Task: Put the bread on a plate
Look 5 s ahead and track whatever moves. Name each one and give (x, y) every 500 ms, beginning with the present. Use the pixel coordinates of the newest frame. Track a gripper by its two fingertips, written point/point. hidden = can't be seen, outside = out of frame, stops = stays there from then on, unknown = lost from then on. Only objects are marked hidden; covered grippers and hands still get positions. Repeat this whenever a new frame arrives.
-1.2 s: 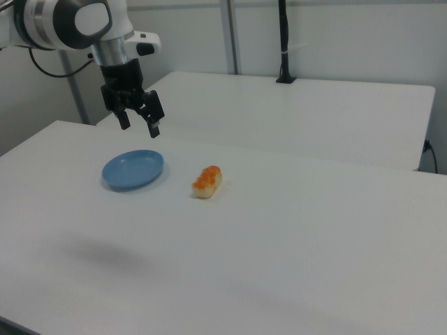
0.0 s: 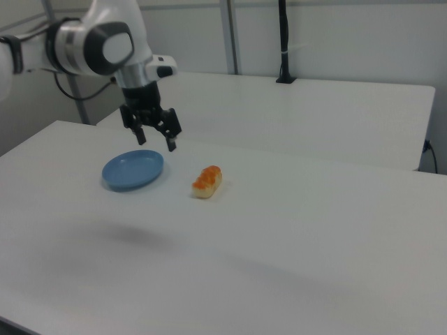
orange-topped bread roll: (207, 181) (207, 181) (205, 180) (193, 170) (181, 161) (161, 153) (134, 154) (130, 167) stops
gripper: (172, 150)/(145, 144) (202, 163)/(176, 158) (215, 179)/(191, 174) (217, 187)/(201, 184) (212, 177)/(202, 175) (165, 156)/(154, 153) (139, 159)/(126, 155) (142, 165)/(123, 158) (150, 143)/(131, 135) (160, 135)/(136, 130) (157, 137)/(130, 134)

